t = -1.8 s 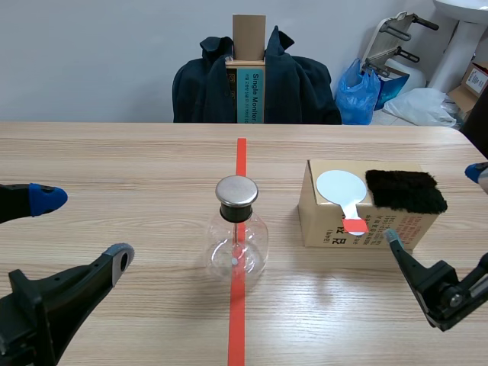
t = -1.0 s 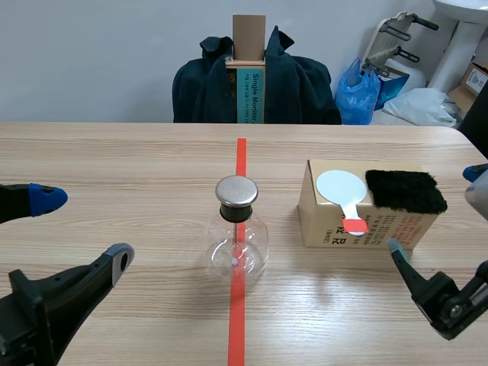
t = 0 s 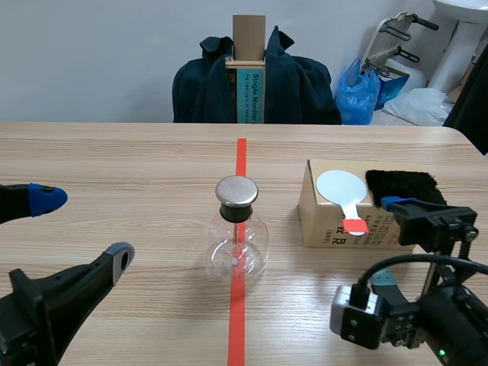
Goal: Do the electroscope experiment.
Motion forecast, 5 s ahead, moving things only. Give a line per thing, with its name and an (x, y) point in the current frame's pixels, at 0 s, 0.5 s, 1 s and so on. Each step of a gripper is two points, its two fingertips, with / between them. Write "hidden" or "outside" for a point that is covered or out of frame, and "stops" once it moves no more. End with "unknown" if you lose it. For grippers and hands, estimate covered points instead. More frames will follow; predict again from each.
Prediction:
white round plastic paddle: (345, 197) (345, 197) (345, 197) (344, 196) (374, 154) (419, 90) hidden hidden (338, 108) (323, 135) (282, 163)
robot's left gripper: (58, 199)/(120, 242) (58, 199)/(120, 241) (58, 198)/(120, 240) (58, 198)/(120, 240) (58, 198)/(120, 240) (75, 225)/(95, 244) (109, 244)/(109, 244) (197, 256)/(197, 256) (193, 252)/(193, 252) stops
robot's right gripper: (372, 268)/(385, 207) (347, 247)/(358, 190) (344, 247)/(355, 191) (344, 231)/(347, 215) (353, 207)/(353, 206) (471, 64)/(473, 62) outside outside (356, 112)/(356, 110) (332, 163)/(333, 162) (297, 190)/(297, 189)

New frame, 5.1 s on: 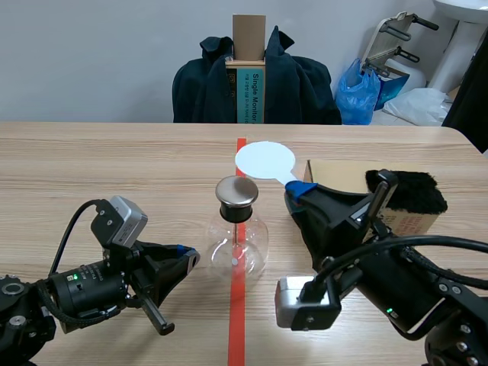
white round plastic paddle: (272, 168) (281, 166) (289, 164) (312, 161) (306, 163) (271, 181) (267, 184) (308, 164) (370, 107) (436, 19) (448, 61)
robot's left gripper: (193, 253)/(193, 253) (193, 253)/(193, 253) (193, 253)/(193, 253) (193, 253)/(193, 253) (193, 253)/(193, 253) (193, 253)/(193, 253) (193, 253)/(193, 253) (193, 253)/(193, 253) (193, 253)/(193, 253) (193, 254)/(193, 254) (140, 262)/(140, 262)
robot's right gripper: (289, 195)/(289, 194) (270, 210)/(270, 209) (284, 198)/(285, 197) (337, 182)/(337, 181) (318, 188)/(318, 187) (276, 215)/(276, 214) (273, 218)/(273, 217) (314, 190)/(314, 189) (378, 148)/(378, 147) (449, 49)/(450, 48) (467, 88)/(468, 87)

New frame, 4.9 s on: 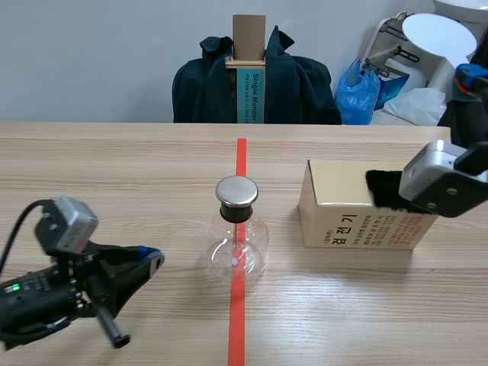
white round plastic paddle: (446, 47) (457, 119) (445, 171) (423, 192) (418, 196) (416, 199) (406, 201) (418, 201) (415, 201) (410, 201) (421, 194)
robot's left gripper: (159, 254)/(159, 254) (88, 271)/(88, 271) (65, 234)/(107, 303) stops
robot's right gripper: (461, 76)/(462, 75) outside (448, 209)/(449, 208) (431, 218)/(431, 218) (436, 219)/(437, 218) (406, 229)/(406, 228) (418, 234)/(419, 233) (422, 237)/(422, 235) (404, 240)/(404, 239) (412, 236)/(413, 234) (429, 229)/(429, 228)

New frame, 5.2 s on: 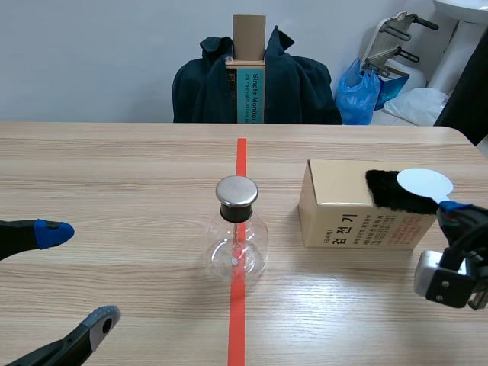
white round plastic paddle: (430, 190) (457, 130) hidden hidden (353, 75) (316, 138) (286, 184) (263, 198) (253, 206) (268, 195) (304, 168)
robot's left gripper: (65, 235)/(106, 303) (65, 238)/(107, 306) (109, 256)/(109, 256) (185, 265)/(185, 265) (189, 262)/(189, 262) stops
robot's right gripper: (443, 213)/(444, 212) outside outside outside (459, 31)/(461, 29) (321, 189)/(321, 188) (308, 208)/(309, 207) (283, 230)/(283, 229) (279, 234)/(279, 234) (288, 223)/(288, 222) (328, 186)/(328, 185)

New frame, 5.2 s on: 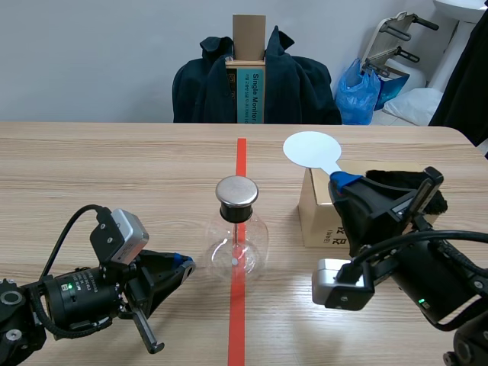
white round plastic paddle: (319, 158) (295, 173) (265, 194) (273, 188) (291, 174) (287, 177) (284, 181) (271, 191) (266, 195) (276, 188) (292, 177)
robot's right gripper: (335, 183)/(335, 182) (319, 195)/(319, 194) (290, 224)/(290, 223) (289, 225)/(289, 224) (323, 192)/(323, 191) (349, 178)/(349, 177) (311, 201)/(312, 201) (296, 217)/(296, 216) stops

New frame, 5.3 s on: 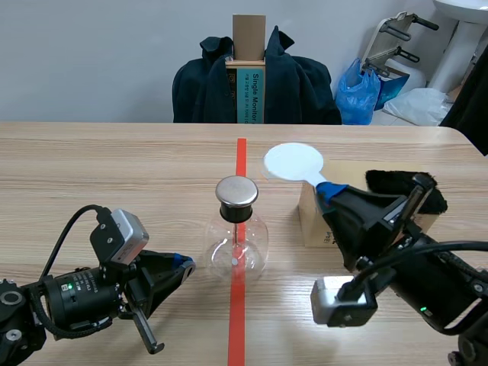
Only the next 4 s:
white round plastic paddle: (301, 170) (349, 152) (291, 177) (272, 191) (264, 197) (329, 158) (339, 155) (280, 184) (261, 199)
robot's right gripper: (322, 195)/(322, 194) (360, 176)/(361, 175) (311, 203)/(311, 202) (293, 221)/(293, 220) (292, 222)/(293, 221) (345, 181)/(345, 180) (349, 180)/(349, 179) (301, 212)/(301, 211) (290, 224)/(290, 223)

